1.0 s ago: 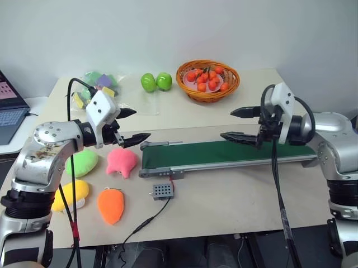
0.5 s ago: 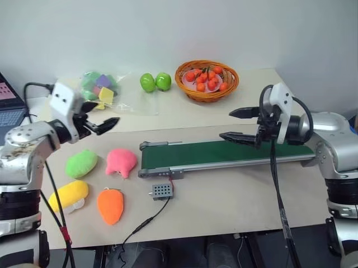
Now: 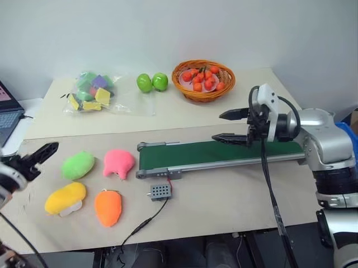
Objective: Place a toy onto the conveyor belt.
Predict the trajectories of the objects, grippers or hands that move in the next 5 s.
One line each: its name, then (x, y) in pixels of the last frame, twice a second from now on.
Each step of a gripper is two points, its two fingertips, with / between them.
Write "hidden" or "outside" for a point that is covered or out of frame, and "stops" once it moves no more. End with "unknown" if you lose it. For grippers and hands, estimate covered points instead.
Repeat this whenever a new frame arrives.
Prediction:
yellow plush toy: (68, 198) (68, 198) (69, 197) (70, 197) (68, 193) (58, 168) (82, 107) (135, 122) (147, 134) (159, 146) (182, 145)
left gripper: (58, 142)/(58, 147) (23, 198)/(25, 213) (37, 197)/(39, 211) (50, 196)/(53, 209) (57, 193)/(59, 205) (47, 169)/(49, 179) (75, 103)/(75, 112) (132, 119)/(135, 128) (143, 131)/(143, 145) (154, 144)/(152, 161) (151, 139)/(153, 160)
right gripper: (219, 116)/(211, 137) (197, 116)/(196, 140) (196, 116)/(195, 141) (196, 116)/(194, 142) (195, 116)/(194, 142) (195, 116)/(194, 141) (194, 117)/(192, 141) (201, 117)/(197, 141) (205, 116)/(200, 139) (208, 115)/(202, 138) (217, 113)/(210, 136)

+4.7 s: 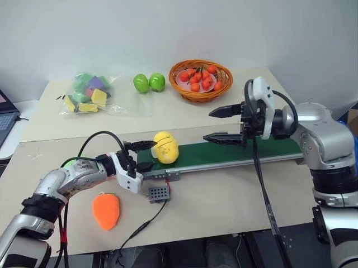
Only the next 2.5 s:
yellow plush toy: (165, 147) (193, 144) (222, 140) (253, 138) (285, 135) (309, 133)
left gripper: (157, 143)/(154, 163) (147, 137)/(153, 159) (141, 127)/(153, 149) (141, 115)/(155, 136) (142, 110)/(155, 132) (141, 106)/(155, 128)
right gripper: (209, 114)/(202, 137) (223, 112)/(216, 135) (233, 109)/(225, 131) (236, 105)/(227, 127) stops

